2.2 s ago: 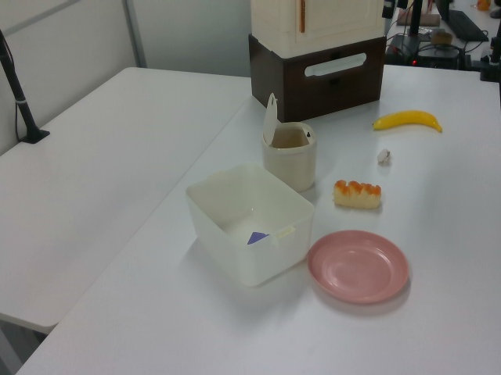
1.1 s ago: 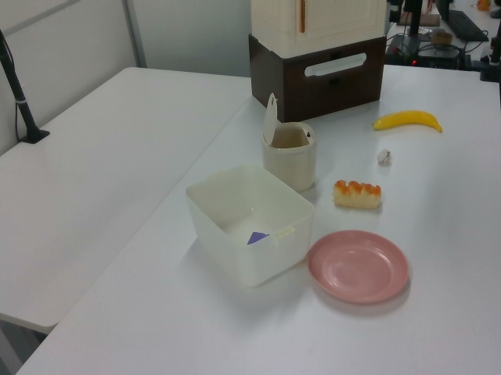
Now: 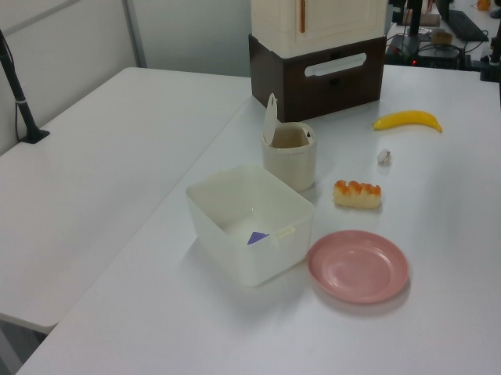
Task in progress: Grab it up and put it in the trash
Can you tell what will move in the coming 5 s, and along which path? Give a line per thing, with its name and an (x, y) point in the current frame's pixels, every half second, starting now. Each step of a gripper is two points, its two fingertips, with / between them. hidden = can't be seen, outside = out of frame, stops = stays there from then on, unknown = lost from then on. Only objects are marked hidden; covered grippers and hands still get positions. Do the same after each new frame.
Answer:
gripper: (412, 8)/(398, 21) (413, 7)/(398, 21) (413, 7)/(398, 21) (413, 7)/(399, 21) (414, 26)/(400, 40) (398, 64)/(387, 81) (394, 85)/(384, 102) (387, 105)/(379, 123) (387, 122)/(383, 142) (389, 127)/(387, 149) (393, 142)/(393, 159)

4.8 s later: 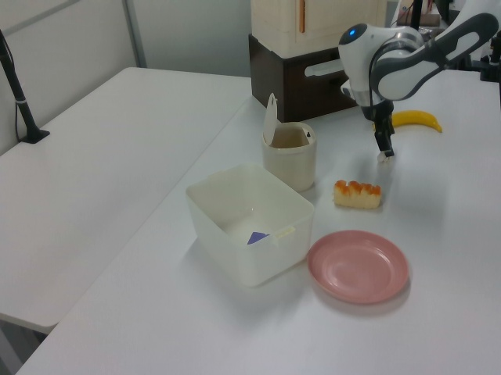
small crumpled white paper ball: (384, 157) (381, 156) (380, 154) (374, 152) (364, 153) (364, 153) (363, 153) (361, 152) (359, 152) stops
gripper: (391, 135)/(391, 155) (394, 150)/(394, 157) (392, 152)/(392, 152) (389, 149)/(389, 149) (386, 144)/(386, 146) (381, 134)/(380, 152) (374, 140)/(373, 157) (373, 150)/(373, 152) (371, 152)/(371, 152) (366, 147)/(366, 147) (365, 132)/(363, 147)

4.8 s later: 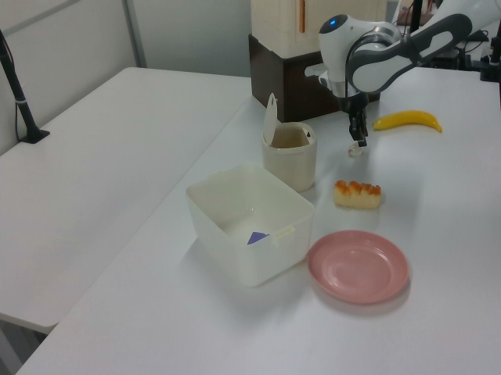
small crumpled white paper ball: (355, 151) (355, 151) (355, 151) (354, 148) (353, 147) (350, 147) (354, 147) (354, 147) (354, 147) (353, 147) (348, 143)
gripper: (365, 137)/(364, 146) (365, 134)/(363, 151) (363, 137)/(362, 153) (364, 145)/(364, 147) (363, 145)/(363, 145) (360, 142)/(360, 142) (357, 136)/(356, 136) (356, 134)/(356, 139) (357, 130)/(355, 146) (358, 138)/(357, 152) (357, 146)/(357, 151)

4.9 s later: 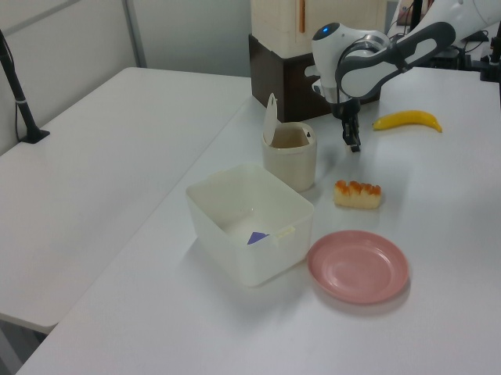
small crumpled white paper ball: (351, 146) (332, 130) (316, 116) (305, 116) (293, 122) (287, 134) hidden hidden hidden hidden hidden
gripper: (357, 146)/(357, 151) (343, 135)/(342, 140) (324, 116)/(322, 121) (314, 111)/(311, 116) (301, 122)/(298, 127) (294, 135)/(290, 141) (300, 122)/(285, 142) (311, 89)/(294, 108) (349, 42)/(329, 59) (405, 1)/(389, 15) (415, 8)/(400, 20)

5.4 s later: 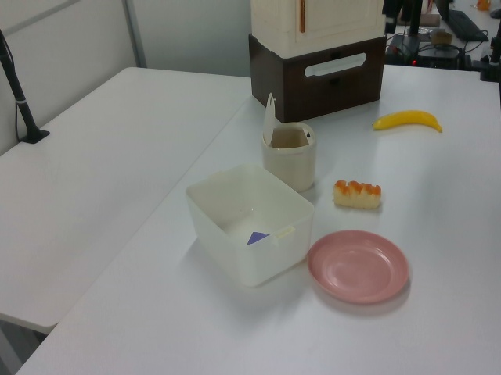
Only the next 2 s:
gripper: (405, 21)/(390, 33) (401, 30)/(386, 42) (397, 30)/(388, 43) (399, 29)/(384, 40) (396, 32)/(378, 43)

